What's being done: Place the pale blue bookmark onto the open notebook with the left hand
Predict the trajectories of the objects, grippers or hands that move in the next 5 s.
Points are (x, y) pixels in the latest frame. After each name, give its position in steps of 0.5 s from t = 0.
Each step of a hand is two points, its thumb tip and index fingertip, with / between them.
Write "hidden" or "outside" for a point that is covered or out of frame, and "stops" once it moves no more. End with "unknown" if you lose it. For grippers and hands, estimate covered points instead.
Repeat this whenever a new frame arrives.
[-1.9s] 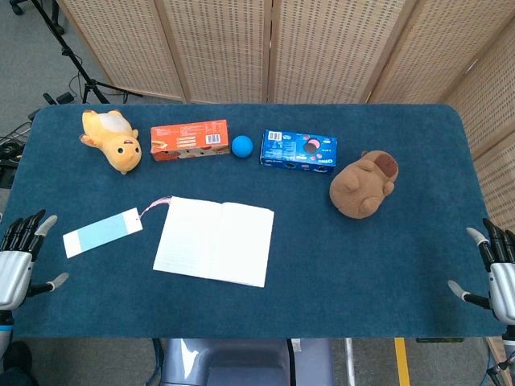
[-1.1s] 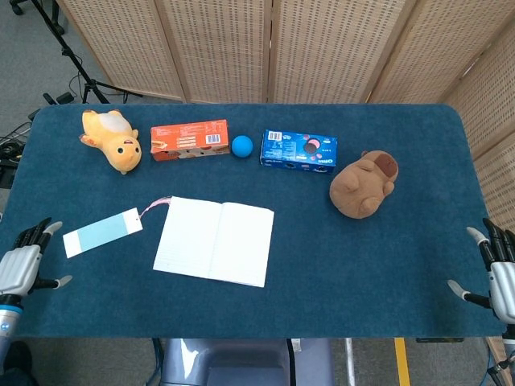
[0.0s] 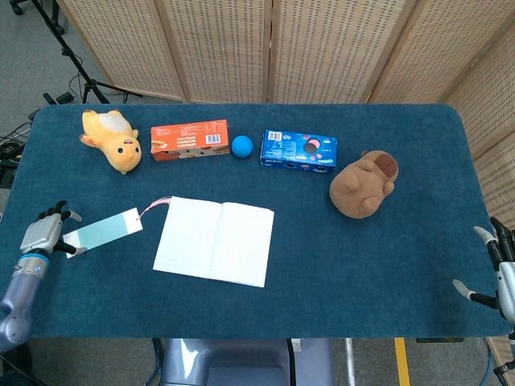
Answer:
pale blue bookmark with pink tassel: (103, 232) (103, 232) (103, 232) (99, 230) (95, 217) (116, 225) (127, 269) (164, 270) (190, 250) (200, 245) (213, 250)
left robot hand: (86, 249)/(81, 220) (91, 249)/(87, 221) (94, 250)/(89, 223) (91, 248)/(86, 221) (84, 236)/(79, 208) (97, 237)/(103, 205) (104, 270)/(123, 244) (148, 263)/(173, 253) (177, 241)/(204, 238) (190, 236)/(218, 234) (199, 237)/(242, 230)
right robot hand: (454, 281)/(475, 227) (455, 280)/(477, 227) (456, 279)/(478, 226) (456, 279)/(478, 226) (455, 279)/(477, 226) (453, 280)/(474, 227) (449, 280)/(468, 227) (453, 275)/(474, 224) (462, 270)/(486, 220) (465, 268)/(492, 218) (465, 268)/(492, 217)

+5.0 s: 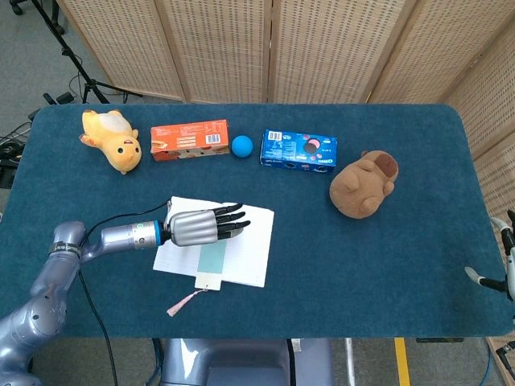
pale blue bookmark with pink tassel: (213, 250) (213, 250) (213, 250) (213, 250) (212, 250) (207, 246) (202, 239) (200, 243) stops
left robot hand: (199, 237)/(242, 230) (175, 254)/(216, 248) (164, 261)/(204, 258) (167, 263)/(206, 261) (171, 265)/(209, 264) (168, 262)/(205, 260) (163, 257)/(199, 254) (163, 261)/(200, 264) (159, 258)/(196, 257) (156, 286)/(200, 256) (155, 272)/(192, 251)

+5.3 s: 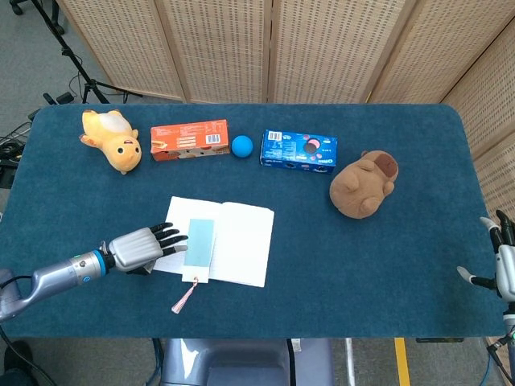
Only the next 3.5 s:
left robot hand: (154, 263)/(188, 248) (164, 266)/(198, 251) (168, 259)/(199, 245) (169, 257)/(200, 243) (169, 254)/(202, 241) (163, 252)/(196, 239) (166, 253)/(200, 241) (167, 254)/(200, 241)

